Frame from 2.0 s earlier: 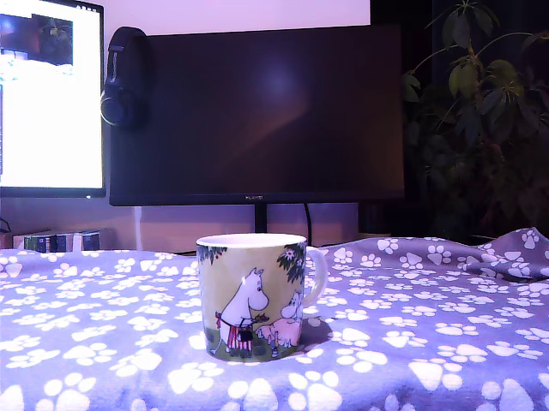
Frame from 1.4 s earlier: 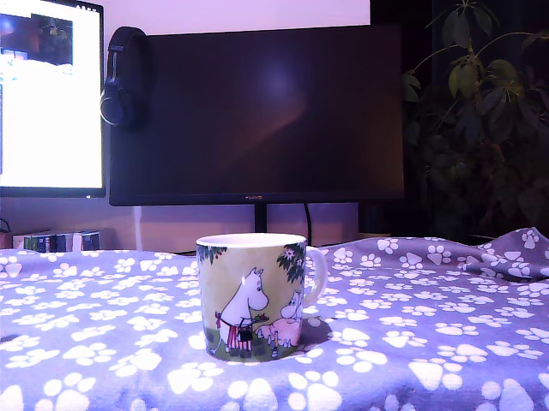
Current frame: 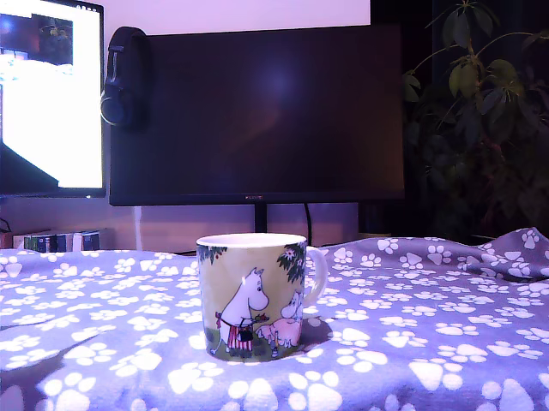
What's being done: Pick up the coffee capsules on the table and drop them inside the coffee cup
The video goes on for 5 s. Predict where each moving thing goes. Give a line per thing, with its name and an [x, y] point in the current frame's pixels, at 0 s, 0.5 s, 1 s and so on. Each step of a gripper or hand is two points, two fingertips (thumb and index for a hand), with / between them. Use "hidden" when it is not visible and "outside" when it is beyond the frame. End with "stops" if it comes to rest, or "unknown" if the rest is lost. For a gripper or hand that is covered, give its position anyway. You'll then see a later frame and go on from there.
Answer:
gripper: [1, 194]/[52, 179] [36, 195]/[80, 183] [56, 225]/[98, 216] [69, 232]/[110, 222] [110, 252]/[150, 243] [151, 245]/[188, 240] [171, 233]/[208, 229] [190, 248]/[226, 245] [204, 259]/[240, 256] [210, 278]/[248, 276] [211, 279]/[247, 277]

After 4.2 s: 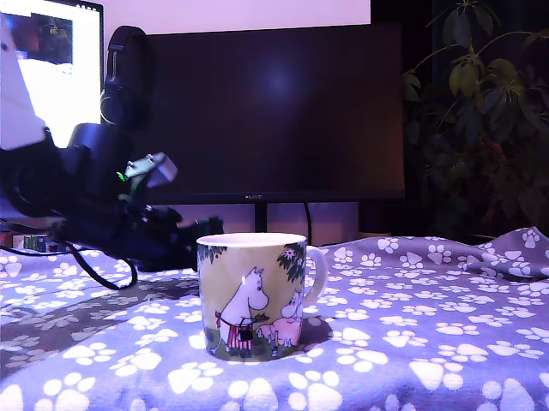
blue coffee capsule: hidden hidden hidden hidden hidden [208, 238] [191, 218] [172, 198] [166, 177] [177, 167] [186, 168]
gripper: [208, 266]/[245, 264] [211, 276]/[249, 275] [216, 278]/[241, 278] [223, 277]/[235, 277] [224, 278]/[236, 278] [216, 256]/[228, 255] [194, 228]/[206, 226] [174, 214]/[187, 210] [163, 191]/[176, 185] [177, 188]/[190, 181] [186, 189]/[199, 182]

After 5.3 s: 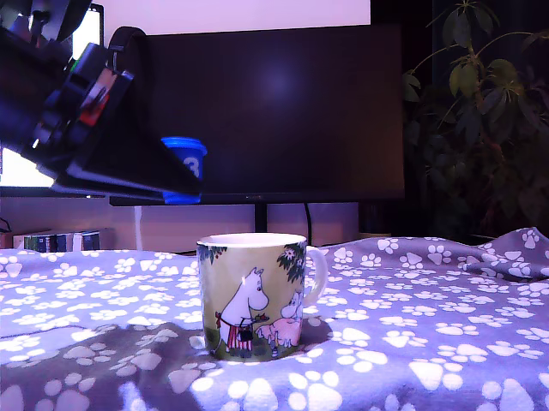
blue coffee capsule: [183, 170] [216, 164] [244, 196] [242, 205] [247, 224] hidden hidden hidden hidden hidden hidden
human hand: outside outside outside outside outside outside [480, 375]/[502, 274] [354, 279]/[342, 253] [345, 274]/[345, 237] outside outside
gripper: [181, 190]/[195, 184] [216, 181]/[230, 177] [239, 213]/[253, 211] [233, 228]/[247, 227] [228, 224]/[263, 221] [239, 220]/[254, 218] [208, 179]/[209, 179] [153, 186]/[153, 186] [136, 189]/[136, 189] [146, 181]/[147, 181] [150, 176]/[150, 176]

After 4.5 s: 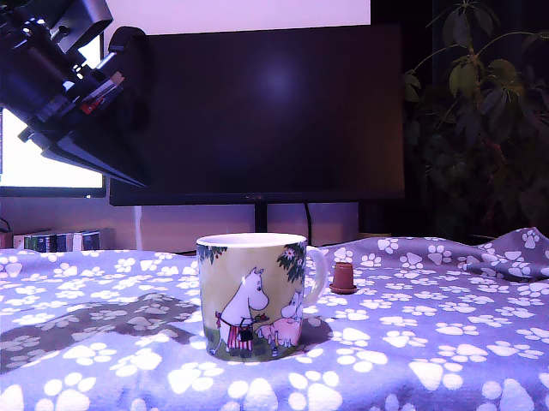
gripper: [146, 181]/[147, 181] [150, 176]/[150, 176] [188, 120]/[193, 118] [192, 152]/[203, 141] [210, 209]/[214, 201] [237, 209]/[240, 203] [249, 223]/[253, 222] [245, 228]/[251, 228] [254, 242]/[261, 245] [275, 240]/[282, 243] [300, 249]/[307, 250]

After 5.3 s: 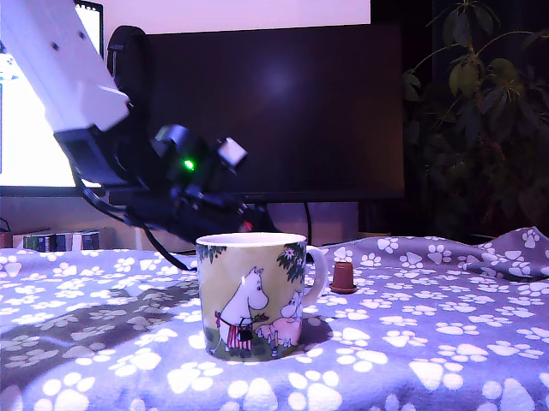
brown coffee capsule: [343, 278] [343, 278] [343, 278] [343, 278] [343, 278] [343, 278] [346, 279] [349, 280] [352, 277] [340, 272] [319, 269]
gripper: [313, 258]/[320, 259] [325, 270]/[334, 274] [325, 270]/[334, 274] [329, 278]/[338, 280] [328, 281]/[338, 285] [354, 274]/[365, 281] [358, 286]/[369, 294] [359, 287]/[368, 293] [367, 280]/[372, 284] [363, 282]/[369, 284] [324, 278]/[330, 278]

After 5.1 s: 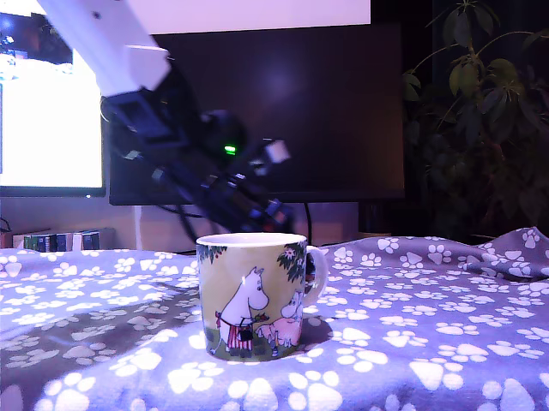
brown coffee capsule: [315, 269] hidden hidden [215, 187] [199, 167] [189, 172] [212, 185] [241, 204] [256, 210] hidden hidden
red plastic ring: hidden hidden hidden hidden [18, 322] [45, 342] stops
gripper: [312, 275]/[318, 275] [279, 245]/[287, 243] [258, 225]/[266, 223] [232, 190]/[240, 187] [203, 157]/[212, 154] [192, 180]/[201, 177] [216, 194]/[225, 188] [245, 217]/[254, 210] [262, 222]/[271, 216] [250, 230]/[269, 222] [246, 232]/[274, 220]

